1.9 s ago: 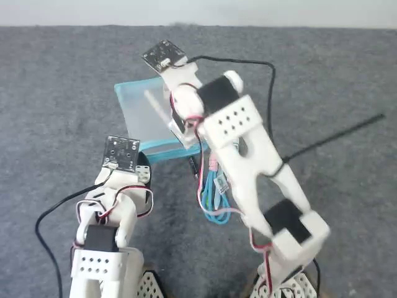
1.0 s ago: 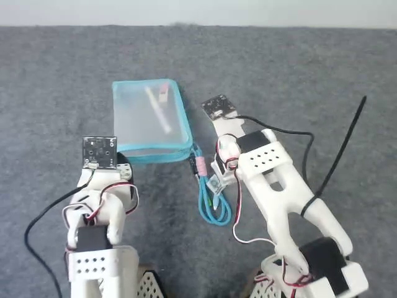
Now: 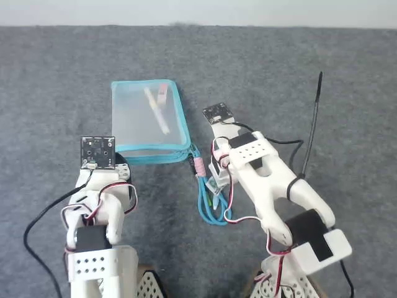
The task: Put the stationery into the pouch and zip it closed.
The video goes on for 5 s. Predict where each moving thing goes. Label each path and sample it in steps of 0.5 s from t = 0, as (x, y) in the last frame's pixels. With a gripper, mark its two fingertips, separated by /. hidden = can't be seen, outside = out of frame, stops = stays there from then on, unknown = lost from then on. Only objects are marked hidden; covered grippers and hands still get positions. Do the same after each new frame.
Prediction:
blue mesh zipper pouch: (150, 122) (150, 122) (150, 122) (152, 122) (154, 122) (157, 122) (161, 121) (161, 121) (159, 120) (155, 119) (151, 120)
green and white glue stick: hidden hidden hidden hidden hidden hidden (211, 165) (189, 172) hidden (126, 106) (125, 105)
pastel white pen: (157, 110) (157, 110) (157, 110) (158, 110) (160, 110) (162, 110) (165, 109) (165, 109) hidden (153, 109) (152, 109)
pink eraser: (163, 94) (163, 94) (163, 94) (163, 93) (164, 93) (166, 92) (168, 92) (168, 92) (165, 92) (158, 92) (154, 92)
left gripper: (112, 151)/(117, 152) (112, 151)/(117, 152) (112, 151)/(117, 152) (117, 152)/(121, 153) (122, 154)/(127, 155) (129, 155)/(133, 156) (135, 155)/(139, 156) (135, 155)/(139, 156) (135, 155)/(139, 156) (135, 155)/(139, 156) (129, 156)/(134, 157)
right gripper: (223, 169)/(241, 161) (224, 168)/(241, 160) (234, 166)/(248, 161) (243, 166)/(255, 162) (251, 167)/(263, 164) (249, 169)/(260, 165) (211, 174)/(221, 167) (182, 168)/(191, 161) (174, 148)/(185, 141) (175, 137)/(190, 129) (183, 142)/(198, 134)

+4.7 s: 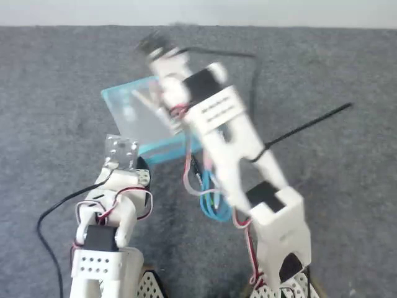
blue mesh zipper pouch: (153, 119) (150, 120) (146, 122) (143, 123) (143, 123) (143, 123) (143, 123) (144, 123) stops
light blue pen: (219, 171) (219, 171) (218, 171) (220, 170) (229, 167) (230, 165) (231, 165) (242, 167) (280, 158) (273, 164) hidden
left gripper: (135, 155)/(139, 156) (126, 156)/(130, 157) (117, 157)/(121, 157) (110, 157)/(114, 158) (110, 157)/(115, 158) (110, 157)/(115, 158) (110, 157)/(115, 158) (111, 157)/(116, 157) (117, 156)/(121, 156) stops
right gripper: (176, 133)/(192, 124) (188, 148)/(202, 141) (199, 163)/(212, 157) (214, 174)/(224, 169) (242, 168)/(252, 166) (243, 163)/(258, 159) (224, 158)/(239, 153) (239, 165)/(247, 163) (277, 160)/(285, 158) (268, 163)/(279, 160) (268, 172)/(279, 168)

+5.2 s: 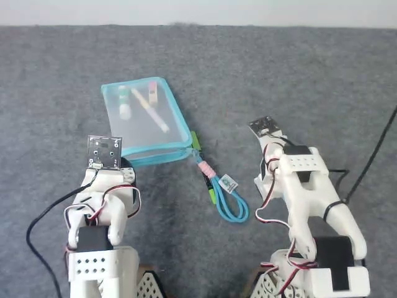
blue mesh zipper pouch: (146, 122) (146, 122) (146, 122) (146, 122) (146, 122) (143, 121) (139, 120) (135, 119) (132, 121) (124, 123) (115, 123)
green and white glue stick: (124, 102) (124, 102) (124, 102) (124, 102) (124, 102) (121, 103) (118, 103) (114, 103) (113, 106) (109, 109) (105, 109)
light blue pen: hidden hidden (248, 163) (207, 177) (194, 178) (183, 164) (170, 148) (157, 132) (153, 135) (142, 134) (131, 132)
pastel white pen: (150, 110) (150, 110) (150, 110) (150, 110) (150, 110) (147, 109) (142, 108) (138, 106) (136, 111) (131, 113) (122, 114)
pink eraser: (153, 92) (153, 92) (153, 92) (153, 92) (153, 92) (148, 91) (143, 91) (137, 90) (137, 96) (132, 100) (124, 101)
left gripper: (117, 156)/(121, 156) (117, 156)/(121, 156) (117, 156)/(122, 156) (117, 156)/(122, 156) (117, 156)/(122, 156) (119, 155)/(123, 156) (121, 154)/(126, 155) (123, 153)/(128, 155) (106, 148)/(111, 148) (88, 146)/(92, 145) (75, 145)/(79, 144)
right gripper: (268, 174)/(279, 171) (268, 173)/(278, 170) (252, 178)/(259, 174) (220, 194)/(226, 187) (202, 188)/(207, 182) (189, 173)/(197, 165) (176, 157)/(187, 147) (164, 140)/(178, 130) (206, 165)/(221, 156) (208, 178)/(224, 168) (195, 183)/(211, 172)

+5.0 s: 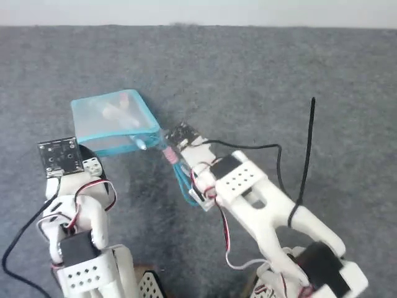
blue mesh zipper pouch: (115, 123) (104, 129) (100, 129) (97, 130) (121, 125) (145, 119) stops
green and white glue stick: (105, 109) (95, 115) hidden hidden hidden (123, 104) stops
light blue pen: (131, 132) (119, 134) (116, 135) (112, 136) (140, 132) (169, 128) stops
green and black marker: hidden (201, 169) (203, 168) (205, 166) (216, 161) (227, 156) (227, 165) (218, 183) (209, 171) (198, 152) (202, 160)
pastel white pen: (122, 114) (112, 120) (108, 122) (104, 124) (126, 115) (147, 107) stops
pink eraser: (124, 101) (113, 108) (109, 110) (105, 112) (124, 102) (142, 92) (142, 92) (142, 92) (142, 92) (145, 93) (146, 93)
left gripper: (75, 145)/(79, 144) (64, 149)/(68, 148) (60, 150)/(65, 148) (57, 150)/(61, 149) (96, 151)/(100, 151) (135, 152)/(139, 153) stops
right gripper: (195, 183)/(211, 172) (197, 178)/(213, 169) (201, 177)/(213, 170) (205, 175)/(213, 171) (217, 170)/(224, 166) (228, 165)/(235, 161) (228, 174)/(235, 169) (219, 189)/(225, 183) (212, 179)/(218, 173) (201, 161)/(208, 155) (204, 168)/(211, 162)

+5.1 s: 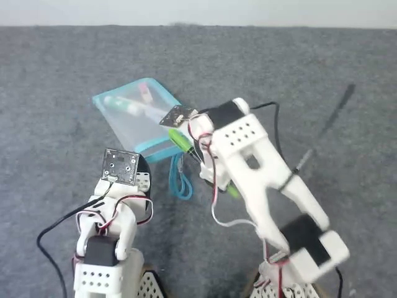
blue mesh zipper pouch: (146, 119) (146, 119) (146, 119) (146, 119) (146, 119) (144, 119) (132, 119) (125, 123) (121, 127) stops
green and white glue stick: (122, 106) (122, 106) (122, 106) (122, 106) (122, 106) (118, 106) (105, 111) (105, 114) hidden hidden hidden
light blue pen: (168, 128) (168, 128) (168, 128) (168, 128) (168, 128) (165, 127) (153, 124) (145, 125) (141, 127) stops
green and black marker: (203, 163) (207, 177) (200, 169) (198, 159) (189, 143) (166, 135) (144, 128) (123, 129) (117, 131) (115, 131) (113, 131)
pastel white pen: (146, 107) (146, 107) (146, 107) (146, 107) (146, 107) (143, 108) (131, 111) (127, 114) hidden hidden hidden
pink eraser: (146, 93) (146, 93) (146, 93) (146, 93) (146, 93) hidden (131, 98) (129, 107) (125, 111) stops
left gripper: (136, 152)/(140, 153) (136, 152)/(140, 153) (136, 152)/(140, 153) (136, 152)/(141, 154) (137, 153)/(141, 154) (137, 153)/(141, 154) (119, 146)/(124, 147) (90, 138)/(96, 138) (82, 139)/(88, 139) (82, 140)/(88, 141) (82, 142)/(89, 142)
right gripper: (206, 171)/(212, 165) (212, 185)/(218, 178) (208, 181)/(214, 175) (206, 169)/(211, 163) (194, 150)/(198, 143) (173, 143)/(180, 134) (182, 136)/(212, 110) (201, 139)/(252, 100) (198, 156)/(240, 123) (186, 154)/(220, 129) (175, 153)/(200, 135)

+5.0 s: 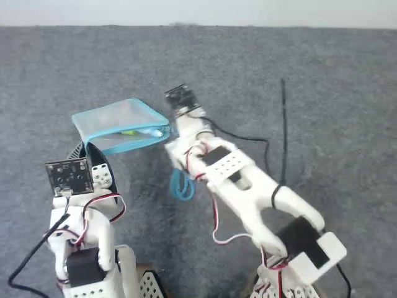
blue mesh zipper pouch: (120, 126) (125, 124) (139, 125) (150, 126) (148, 128) (157, 129) (165, 135) (166, 141) stops
green and white glue stick: hidden (107, 116) (126, 106) (142, 105) (138, 106) (149, 109) (155, 115) stops
light blue pen: (140, 127) (143, 125) (155, 134) (164, 135) (162, 135) (172, 133) (181, 140) (180, 150) (177, 150) (179, 153) (179, 153)
green and black marker: (113, 131) (120, 127) (137, 123) (147, 118) (143, 120) (153, 119) (159, 124) (160, 129) stops
pastel white pen: hidden (128, 115) (148, 115) (163, 117) (160, 117) (171, 119) (178, 124) (178, 130) stops
pink eraser: (125, 109) (131, 104) (154, 103) (170, 105) (168, 106) (178, 108) (183, 112) (185, 118) (186, 117) stops
left gripper: (82, 142)/(89, 142) (87, 143)/(93, 143) (96, 145)/(100, 144) (103, 141)/(108, 144) (99, 143)/(105, 145) (106, 142)/(123, 146) (113, 142)/(147, 153) (115, 142)/(142, 158) (119, 143)/(134, 160) (122, 144)/(136, 162) (123, 145)/(137, 163)
right gripper: (175, 153)/(200, 135) (186, 140)/(193, 133) (193, 150)/(199, 144) (200, 156)/(206, 149) (208, 158)/(214, 152) (212, 159)/(219, 152) (210, 156)/(217, 150) (207, 158)/(214, 152) (225, 163)/(240, 154) (226, 174)/(246, 160) (194, 185)/(206, 171)

